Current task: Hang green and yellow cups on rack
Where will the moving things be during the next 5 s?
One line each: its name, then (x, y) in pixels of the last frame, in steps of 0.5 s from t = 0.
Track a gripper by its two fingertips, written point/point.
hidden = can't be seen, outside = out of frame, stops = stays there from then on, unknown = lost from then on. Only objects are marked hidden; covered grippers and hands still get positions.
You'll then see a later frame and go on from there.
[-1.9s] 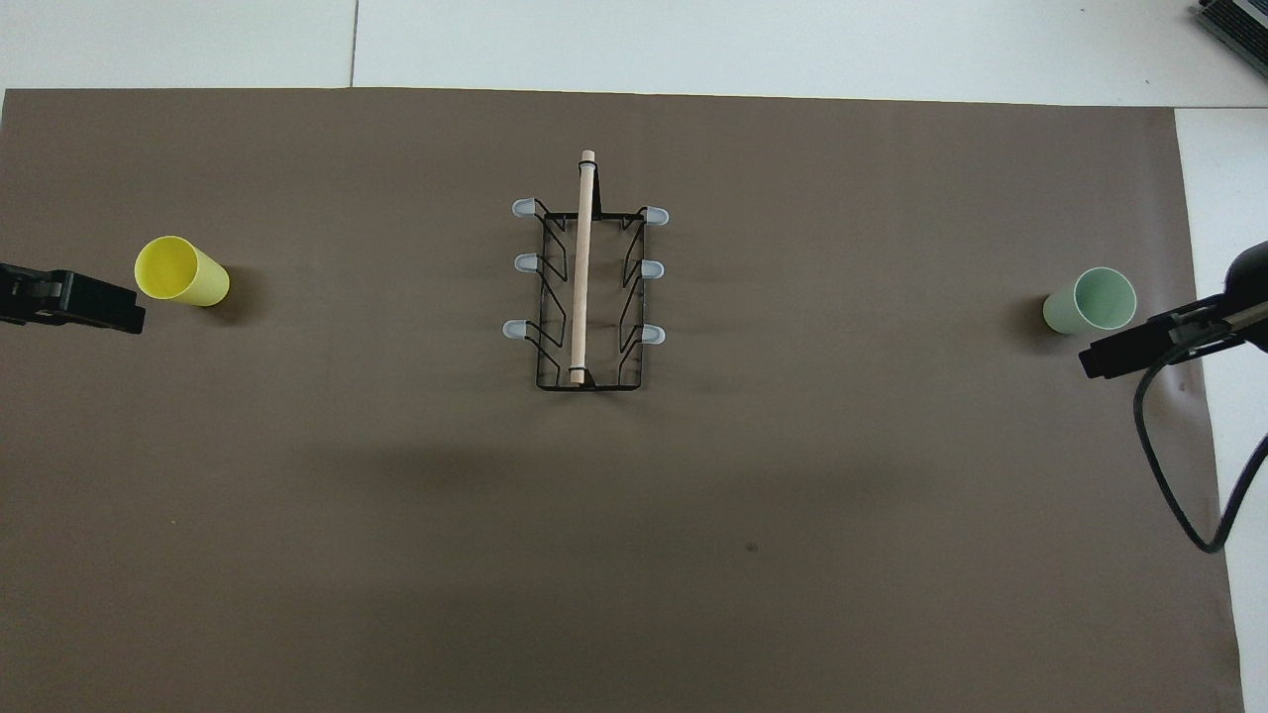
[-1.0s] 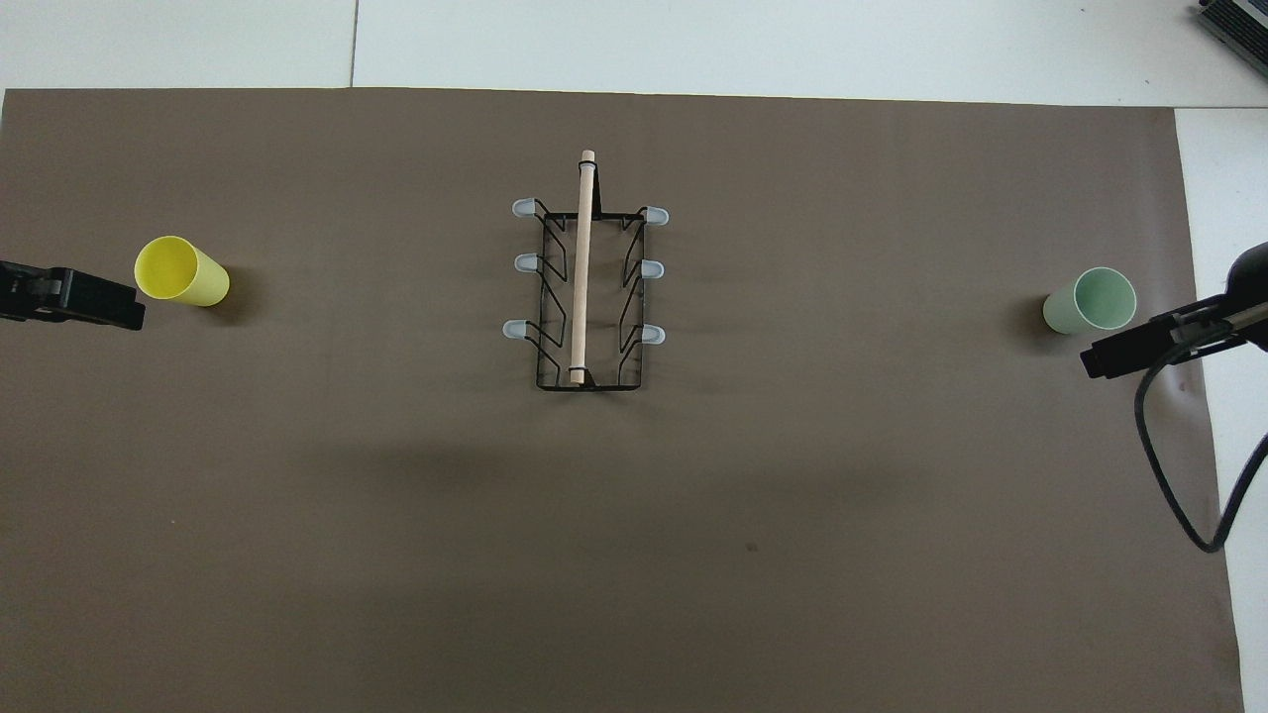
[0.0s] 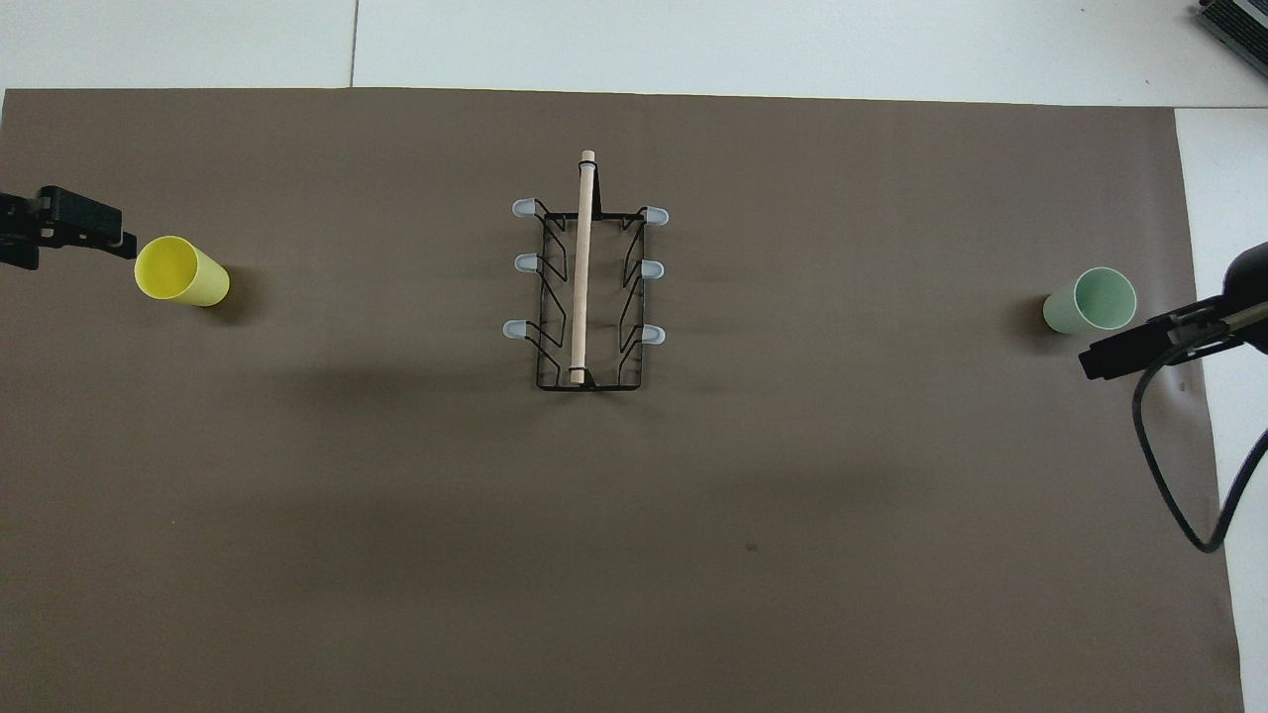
yellow cup: (180, 271) (180, 271) (180, 271) (180, 271) (180, 271) (180, 271) (183, 270) (181, 256) (164, 224) (161, 184) (166, 171)
robot's left gripper: (128, 231)/(40, 249) (149, 200)/(83, 249) (139, 190)/(102, 254) (113, 196)/(111, 268) (138, 244)/(145, 311) (160, 269)/(183, 329) (187, 256)/(219, 312) (204, 255)/(227, 299) (170, 200)/(195, 245) (168, 157)/(190, 210) (172, 131)/(187, 192)
robot's right gripper: (1189, 335)/(1091, 365) (1164, 326)/(1070, 356) (1092, 317)/(1007, 346) (1047, 312)/(970, 350) (1052, 290)/(1011, 361) (1046, 278)/(1036, 358) (1027, 283)/(1049, 354) (1024, 289)/(1045, 355) (1046, 284)/(1076, 344) (1071, 274)/(1107, 332) (1079, 277)/(1107, 320)

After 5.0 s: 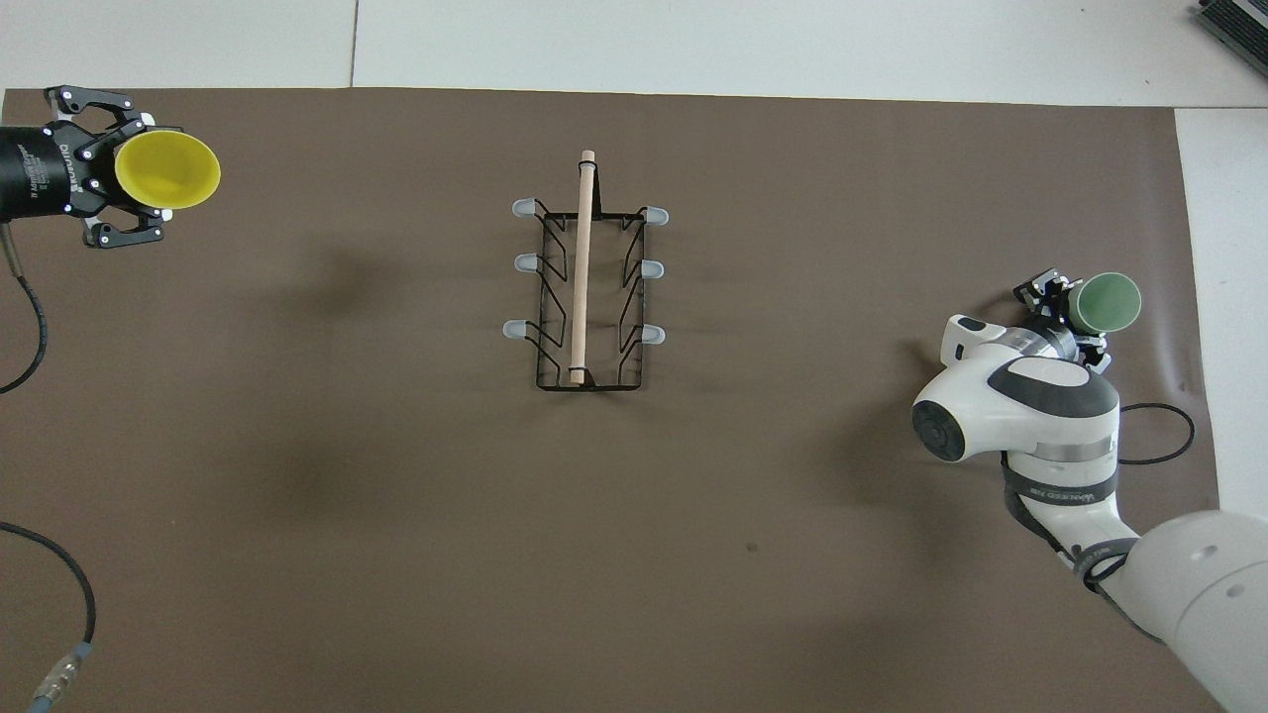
yellow cup: (166, 170) (216, 171) (300, 192) (361, 217) (455, 270) (486, 273) (501, 273) (519, 316) (525, 341) stops
green cup: (1100, 305) (1102, 305) (1105, 289) (1099, 287) (1106, 314) (1107, 323) (1106, 328) (958, 291) (802, 289) (717, 299) (661, 324)
robot's left gripper: (173, 131)/(187, 192) (216, 122)/(206, 180) (303, 121)/(272, 171) (389, 175)/(350, 212) (480, 238)/(435, 264) (506, 229)/(463, 251) (522, 235)/(478, 257) (528, 273)/(482, 296) (532, 296)/(484, 318) (539, 299)/(473, 329) (516, 307)/(438, 326)
robot's right gripper: (1080, 278)/(1107, 320) (1082, 278)/(1106, 319) (1074, 265)/(1092, 311) (1105, 269)/(1114, 324) (1089, 290)/(1087, 346) (1096, 310)/(1093, 368) (1061, 295)/(1056, 362) (927, 258)/(915, 326) (767, 251)/(743, 315) (676, 273)/(644, 329) (653, 295)/(625, 347)

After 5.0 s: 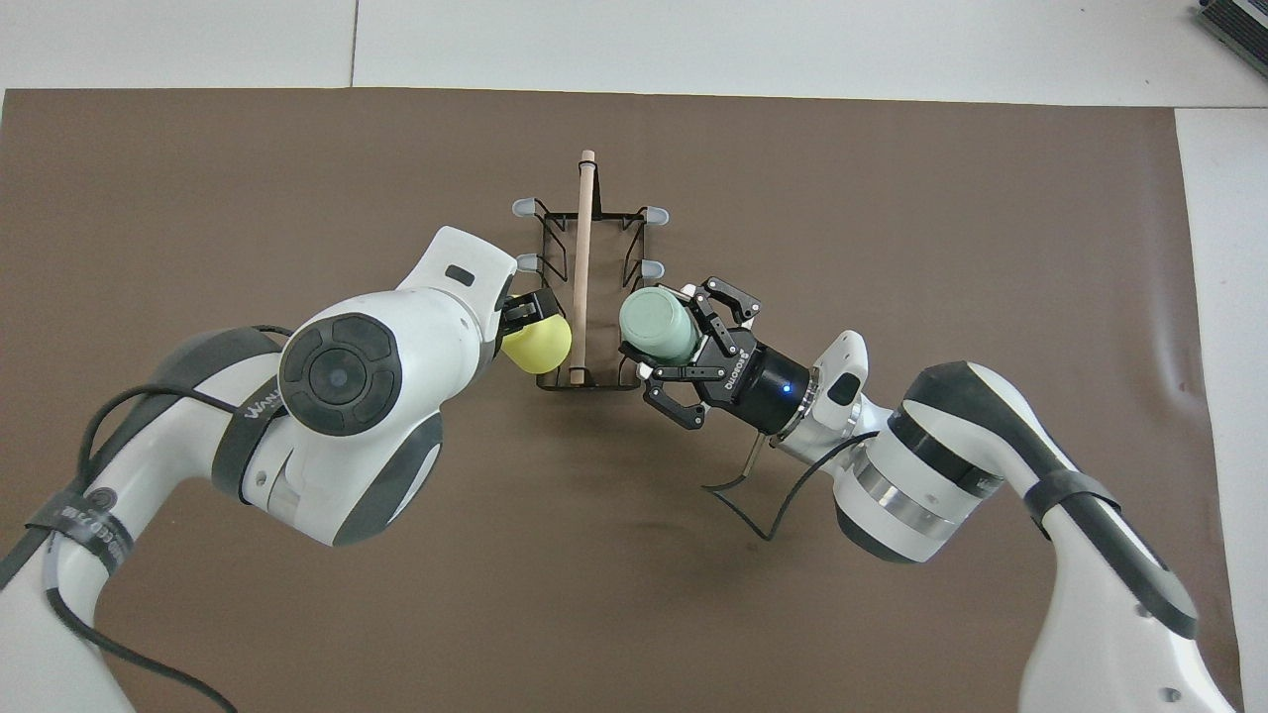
green cup: (660, 325) (658, 333) (646, 346) stops
robot's left gripper: (514, 307)/(436, 326) (395, 305)/(308, 303) (248, 281)/(152, 265) (176, 299)/(71, 278) (167, 323)/(61, 300) (170, 329)/(64, 307) (176, 332)/(71, 309) (174, 327)/(71, 318) (186, 329)/(82, 321) (181, 330)/(75, 321) (178, 330)/(71, 321)
robot's right gripper: (653, 295)/(625, 347) (650, 302)/(623, 351) (661, 298)/(624, 362) (672, 307)/(633, 367) (679, 330)/(646, 392) (799, 307)/(782, 378) (882, 298)/(872, 373) (956, 309)/(958, 384) (1063, 324)/(1046, 403) (1137, 343)/(1084, 397) (1134, 330)/(1055, 362)

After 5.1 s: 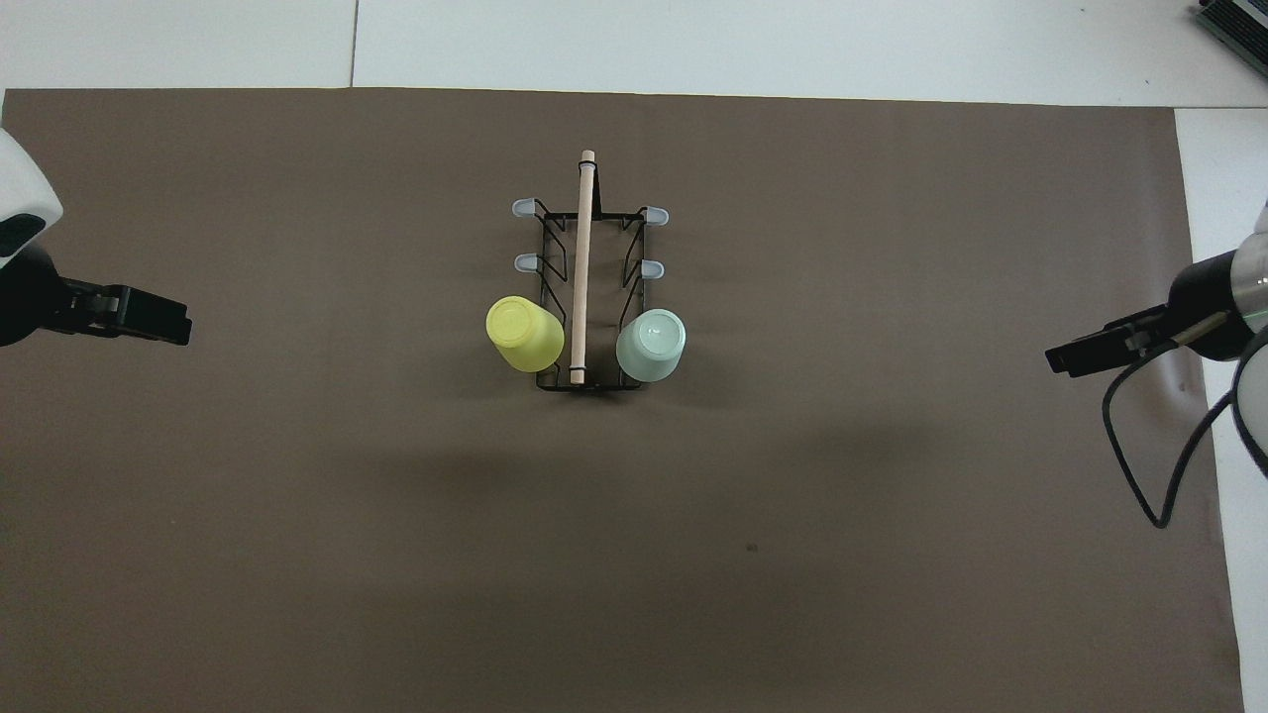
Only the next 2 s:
robot's right gripper: (1142, 324)/(1062, 355) (1173, 335)/(1077, 363) (1201, 334)/(1097, 350) (1189, 331)/(1085, 349) (1181, 327)/(1079, 344)

